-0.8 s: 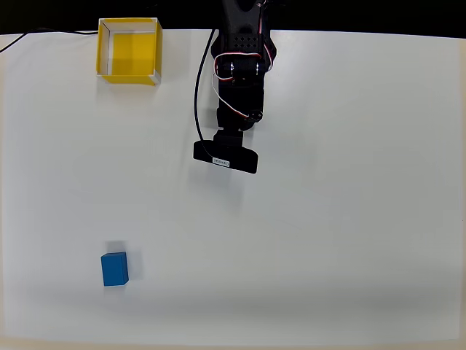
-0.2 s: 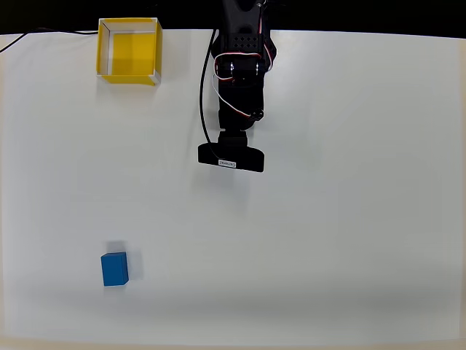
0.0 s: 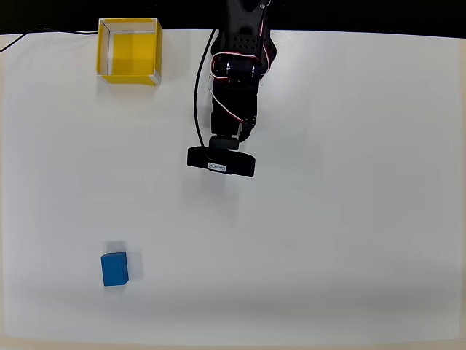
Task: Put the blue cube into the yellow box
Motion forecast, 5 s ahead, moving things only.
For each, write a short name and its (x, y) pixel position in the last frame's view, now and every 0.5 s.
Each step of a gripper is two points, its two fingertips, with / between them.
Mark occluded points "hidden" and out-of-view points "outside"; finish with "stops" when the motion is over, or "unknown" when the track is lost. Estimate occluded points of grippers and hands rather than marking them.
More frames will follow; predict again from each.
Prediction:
blue cube: (114, 269) (114, 269) (114, 269) (114, 269) (114, 269) (114, 269) (115, 269) (115, 269) (114, 271) (113, 271) (110, 251)
gripper: (228, 140)/(235, 141) (188, 179)/(205, 184) (131, 214)/(164, 230) (111, 229)/(149, 249) (100, 247)/(139, 268) (94, 260)/(134, 281) (92, 265)/(129, 286) (98, 271)/(127, 287) (101, 268)/(122, 280) (104, 265)/(121, 274) (113, 251)/(130, 259)

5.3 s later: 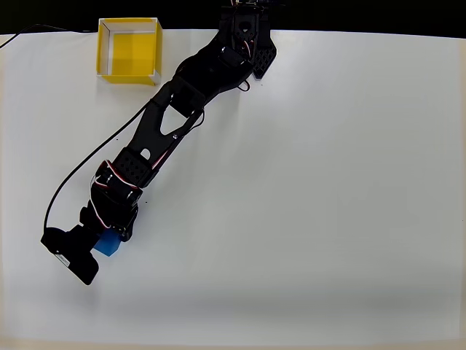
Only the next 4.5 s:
blue cube: (108, 240) (82, 143) (79, 50) (100, 50) (121, 50) (139, 51) stops
gripper: (102, 229)/(119, 239) (82, 131)/(94, 149) (85, 40)/(88, 61) (117, 36)/(117, 56) (126, 41)/(126, 61) (126, 39)/(125, 73) (129, 57)/(133, 75) (160, 121)/(161, 121) (221, 153)/(221, 153) (233, 145)/(233, 145)

